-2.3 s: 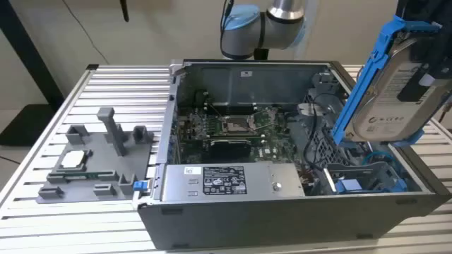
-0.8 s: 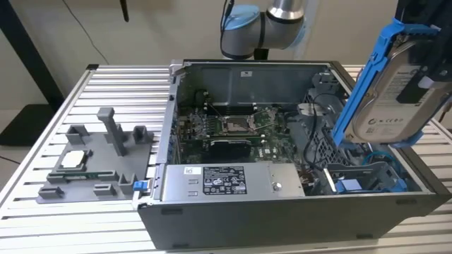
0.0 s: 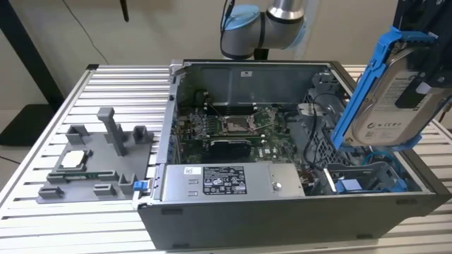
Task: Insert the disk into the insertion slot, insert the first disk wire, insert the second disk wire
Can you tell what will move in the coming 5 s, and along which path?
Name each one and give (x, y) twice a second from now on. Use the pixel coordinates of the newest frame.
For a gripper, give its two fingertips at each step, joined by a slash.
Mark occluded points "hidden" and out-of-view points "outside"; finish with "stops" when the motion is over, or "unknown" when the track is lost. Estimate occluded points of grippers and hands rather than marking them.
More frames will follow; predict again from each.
hard disk in blue caddy: (395, 93) (394, 97) (393, 100) (392, 104) (393, 108) (394, 113) (395, 118) (395, 123) (394, 127) (391, 131) (388, 134)
gripper: (396, 101)/(396, 101) (395, 104)/(395, 104) (394, 106)/(394, 106) (393, 110)/(393, 110) (394, 114)/(394, 114) (395, 118)/(395, 118) (397, 123)/(397, 123) (397, 128)/(397, 128) (395, 132)/(395, 132) (392, 135)/(392, 135) (388, 138)/(388, 138)

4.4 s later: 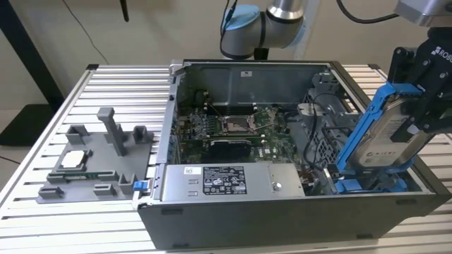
hard disk in blue caddy: (392, 131) (389, 133) (386, 135) (385, 137) (383, 139) (381, 141) (380, 142) (377, 145) (375, 149) (373, 152) (371, 155)
gripper: (392, 135)/(392, 135) (389, 138)/(389, 138) (387, 139)/(387, 139) (385, 139)/(385, 139) (383, 141)/(383, 141) (382, 143)/(382, 143) (380, 146)/(380, 146) (377, 150)/(377, 150) (374, 153)/(374, 153) (371, 157)/(371, 157) (370, 159)/(370, 159)

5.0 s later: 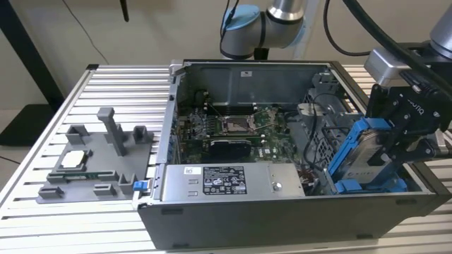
hard disk in blue caddy: (371, 155) (366, 166) (360, 177) (355, 188) stops
gripper: (370, 159)/(370, 159) (362, 133)/(390, 178) (364, 130)/(392, 176) (366, 126)/(396, 172) (368, 120)/(399, 166) (363, 115)/(392, 158) (361, 111)/(390, 154) (356, 109)/(385, 152) (353, 109)/(384, 151) (350, 109)/(382, 150) (348, 110)/(379, 150)

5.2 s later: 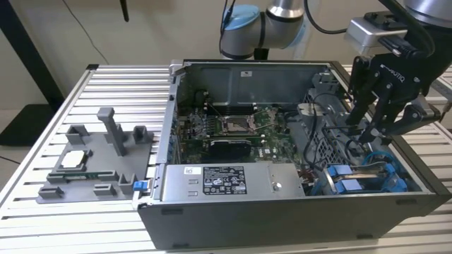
gripper: (347, 109)/(378, 149) (347, 109)/(377, 148) (346, 109)/(377, 148) (345, 109)/(375, 148) (345, 108)/(375, 148) (346, 108)/(376, 148) (356, 132)/(356, 132) (355, 132)/(355, 132) (355, 132)/(355, 132) (355, 131)/(355, 131) (345, 108)/(374, 147)

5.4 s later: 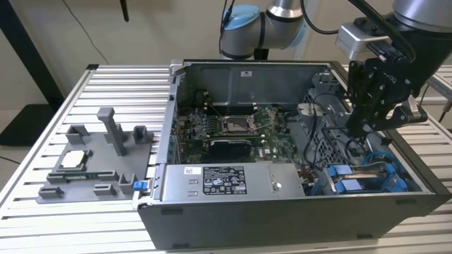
gripper: (344, 109)/(374, 148) (344, 109)/(373, 148) (354, 132)/(354, 132) (354, 132)/(354, 132) (354, 132)/(354, 132) (355, 134)/(355, 134) (357, 136)/(357, 136) (359, 138)/(359, 138) (361, 140)/(361, 140) (362, 142)/(362, 142) (364, 143)/(364, 143)

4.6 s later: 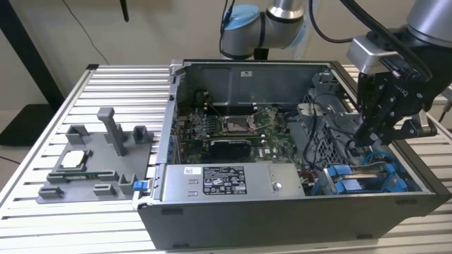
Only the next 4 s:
black disk cable: (344, 133) (345, 133) (347, 134) (349, 134) (351, 135) (352, 135) stops
gripper: (363, 142)/(363, 142) (365, 144)/(365, 144) (367, 145)/(367, 145) (370, 147)/(370, 147) (373, 149)/(373, 149) (375, 151)/(375, 151) (375, 153)/(375, 153) stops

